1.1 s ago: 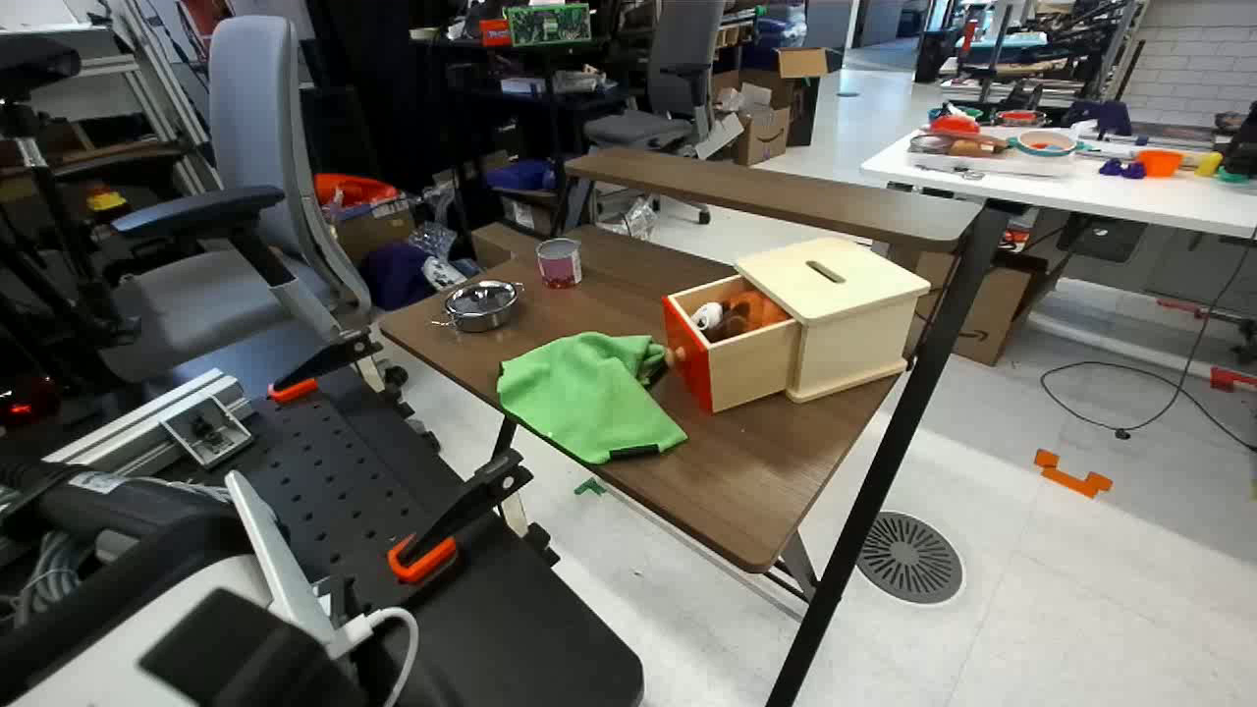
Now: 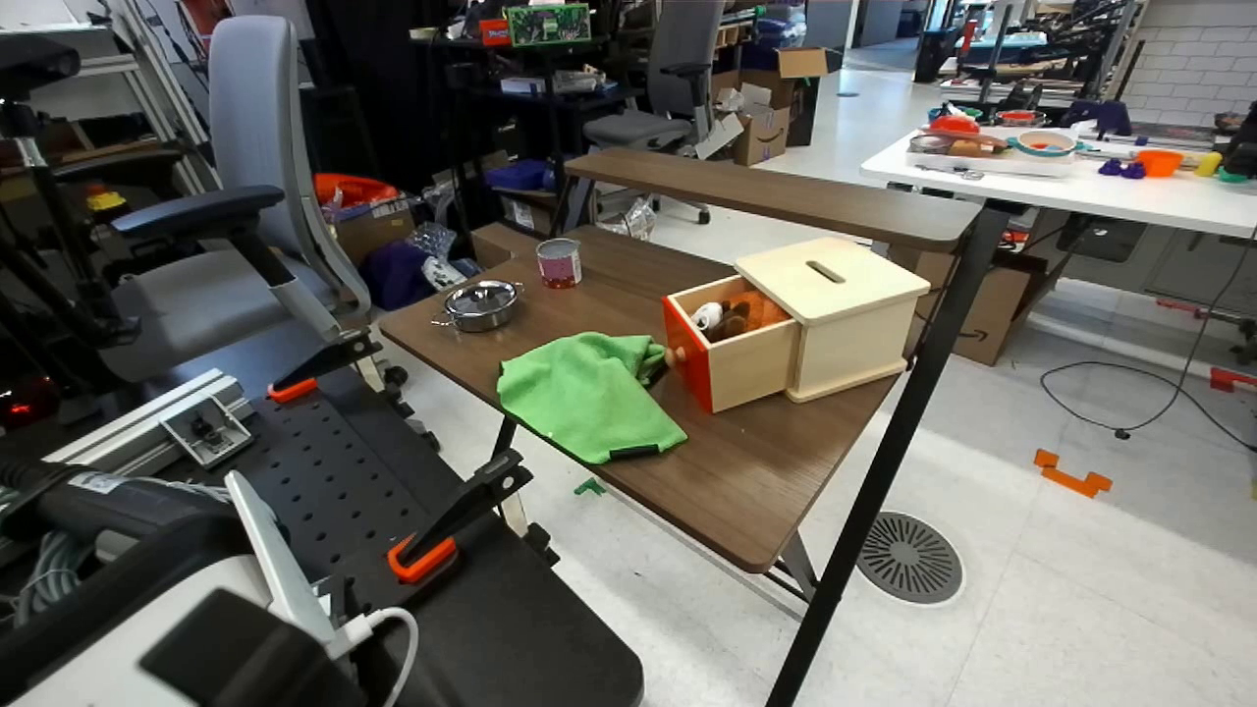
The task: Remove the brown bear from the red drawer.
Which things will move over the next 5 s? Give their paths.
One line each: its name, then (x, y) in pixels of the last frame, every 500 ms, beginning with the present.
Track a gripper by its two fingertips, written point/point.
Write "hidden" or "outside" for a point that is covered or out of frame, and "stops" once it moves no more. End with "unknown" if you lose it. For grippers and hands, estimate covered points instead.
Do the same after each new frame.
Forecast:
gripper: outside (672, 103)/(567, 84) (689, 171)/(612, 144) (734, 233)/(667, 203) (763, 291)/(697, 260) (766, 323)/(703, 292) (759, 326)/(700, 295) (738, 320)/(706, 304) (724, 317)/(722, 316) (734, 322)/(733, 321) (733, 293)/(731, 293)

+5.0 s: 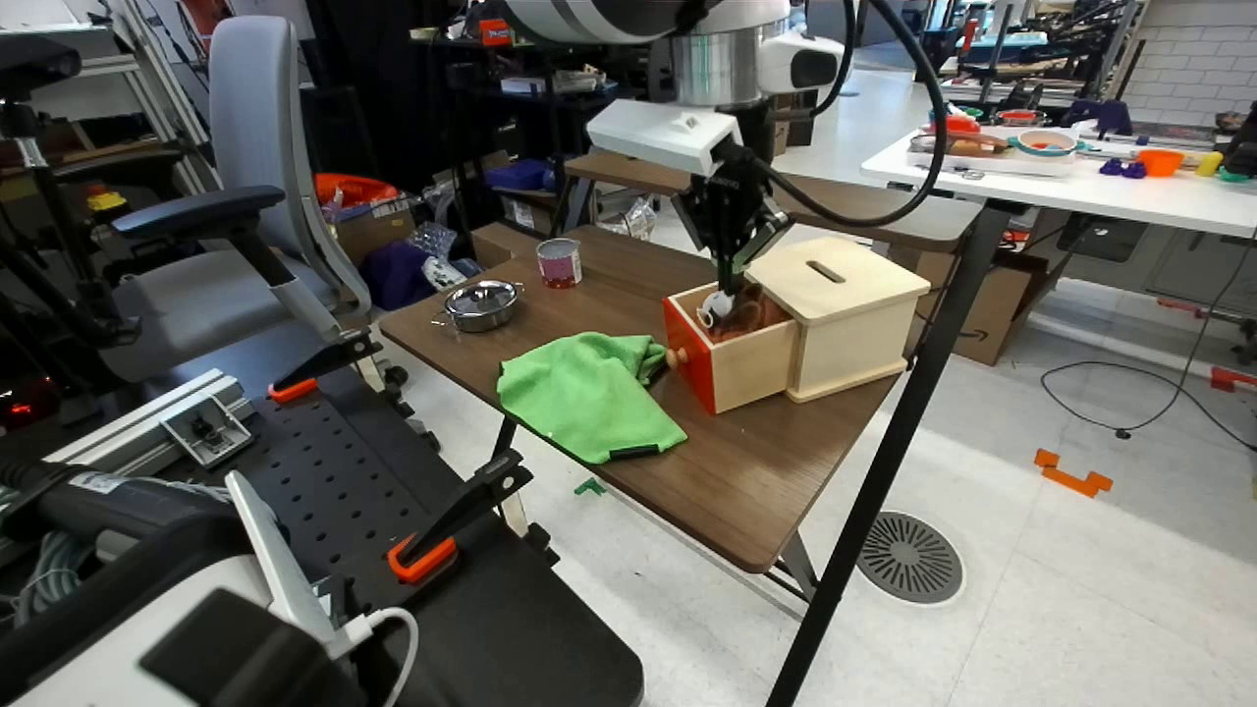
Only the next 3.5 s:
brown and white plush bear: (729, 308) (754, 303) (780, 329) (779, 392) (769, 450) (771, 483) (781, 491) (780, 491)
gripper: (733, 293)/(731, 293) (745, 268)/(743, 267) (794, 306)/(792, 305) (781, 379)/(779, 378) (776, 432)/(774, 431) (769, 466)/(767, 465) (798, 470)/(757, 449) (837, 410)/(743, 373)

